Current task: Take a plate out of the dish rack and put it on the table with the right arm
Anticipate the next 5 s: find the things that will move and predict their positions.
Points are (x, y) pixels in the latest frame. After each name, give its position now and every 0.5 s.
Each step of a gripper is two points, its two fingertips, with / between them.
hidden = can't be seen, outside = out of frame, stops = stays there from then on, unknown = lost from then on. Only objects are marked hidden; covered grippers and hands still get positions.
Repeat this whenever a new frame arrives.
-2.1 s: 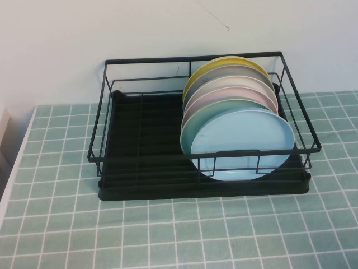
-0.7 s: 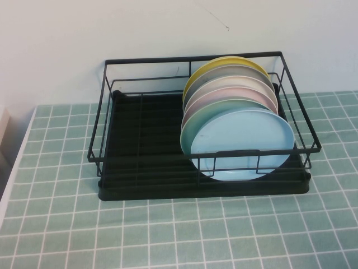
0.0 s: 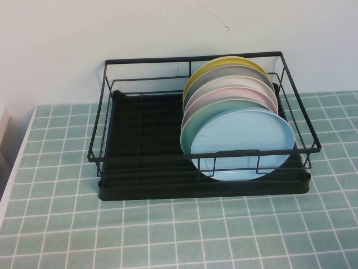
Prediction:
light blue plate: (242, 145) (242, 145) (242, 145) (242, 145) (242, 145) (242, 145) (242, 145) (242, 143) (243, 136) (286, 122) (243, 217)
robot's right gripper: outside outside outside outside outside (311, 114)/(311, 112) (273, 117)/(277, 97) (267, 126)/(270, 107) (264, 108)/(265, 103) (333, 78)/(337, 72) (294, 212)/(298, 210)

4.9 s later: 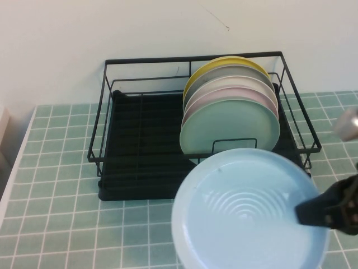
light blue plate: (251, 218) (230, 225) (223, 236) (219, 241) stops
robot's right gripper: (304, 208)/(308, 207) (271, 224)/(274, 223) (258, 214)/(275, 205) (311, 170)/(317, 164) outside outside outside outside stops

